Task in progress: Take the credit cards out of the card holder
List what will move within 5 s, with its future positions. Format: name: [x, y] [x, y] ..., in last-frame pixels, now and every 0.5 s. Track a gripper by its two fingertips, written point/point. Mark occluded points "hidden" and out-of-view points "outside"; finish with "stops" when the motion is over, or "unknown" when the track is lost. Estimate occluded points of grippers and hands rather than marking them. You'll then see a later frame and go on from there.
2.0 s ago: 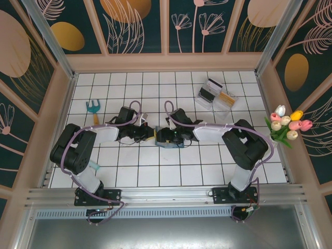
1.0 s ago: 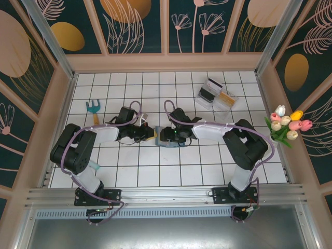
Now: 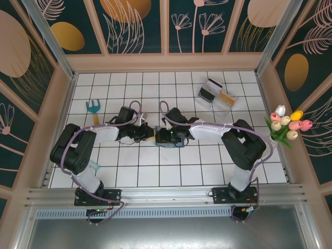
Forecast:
robot's left gripper: [156, 135]/[156, 135] [156, 135]/[156, 135] [157, 135]/[157, 135] [156, 135]/[157, 135] [155, 136]/[156, 136] [146, 133]/[150, 131] [151, 127]/[153, 126] [153, 128]/[154, 127] [150, 136]/[155, 133] [154, 136]/[156, 134] [157, 134]/[157, 134]
robot's right gripper: [156, 140]/[162, 140] [157, 140]/[163, 140] [162, 138]/[168, 138] [168, 135]/[175, 136] [166, 134]/[171, 134] [161, 133]/[170, 134] [160, 133]/[166, 133] [159, 133]/[164, 133] [160, 132]/[167, 133] [162, 133]/[170, 135] [160, 133]/[168, 135]

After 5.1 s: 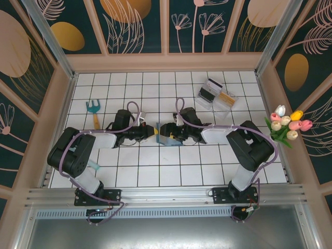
robot's left gripper: [158, 133]/[158, 132] [158, 132]/[158, 132] [157, 133]/[157, 133] [156, 134]/[156, 134] [156, 135]/[156, 134] [148, 127]/[153, 125] [159, 126]/[159, 125] [163, 126]/[163, 126] stops

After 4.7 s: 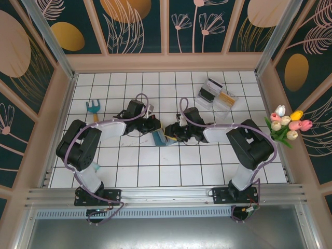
robot's left gripper: [162, 126]/[162, 126] [162, 126]/[162, 126] [162, 126]/[163, 126] [162, 127]/[162, 126] [154, 123]/[157, 122] [168, 135]/[169, 134] [168, 137]/[168, 136] [170, 133]/[170, 133] stops
robot's right gripper: [163, 133]/[168, 135] [164, 132]/[171, 133] [163, 131]/[169, 131] [165, 132]/[170, 132] [167, 131]/[171, 131] [174, 132]/[179, 133] [175, 129]/[183, 130] [177, 131]/[183, 131] stops

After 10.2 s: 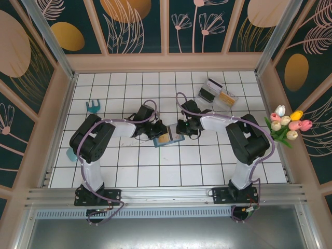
robot's left gripper: [168, 133]/[169, 133] [162, 128]/[163, 127] [157, 135]/[157, 135] [157, 135]/[157, 135] [157, 135]/[157, 135] [157, 135]/[157, 135] [156, 135]/[158, 135] [155, 136]/[156, 135] [154, 134]/[155, 133] [153, 137]/[153, 137] [153, 137]/[153, 137]
robot's right gripper: [177, 132]/[180, 132] [174, 129]/[178, 130] [163, 128]/[166, 128] [163, 131]/[165, 132] [161, 132]/[165, 132] [162, 133]/[164, 133] [163, 133]/[164, 133] [167, 135]/[167, 135] [161, 131]/[163, 132] [160, 135]/[163, 135] [160, 136]/[163, 137]

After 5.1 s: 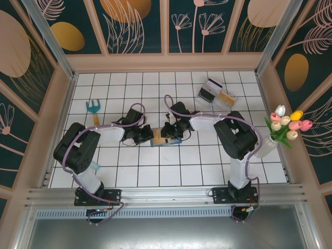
gold credit card: [159, 136] [160, 136] [164, 136] [163, 136] [163, 136] [166, 136] [170, 135] [174, 134] [172, 127] [170, 121] [168, 111]
robot's left gripper: [153, 137]/[153, 137] [153, 137]/[154, 137] [153, 137]/[154, 137] [158, 134]/[158, 134] [158, 135]/[158, 135] [158, 135]/[158, 135] [158, 135]/[158, 134] [157, 133]/[161, 131] [164, 127]/[170, 123] [168, 114]/[168, 114] [165, 105]/[165, 105]
robot's right gripper: [161, 136]/[163, 137] [163, 136]/[164, 136] [167, 136]/[168, 136] [167, 136]/[167, 136] [167, 137]/[168, 137] [168, 137]/[168, 137] [173, 136]/[173, 136] [177, 134]/[178, 134] [177, 128]/[177, 128] [175, 123]/[175, 123] [170, 111]/[171, 113]

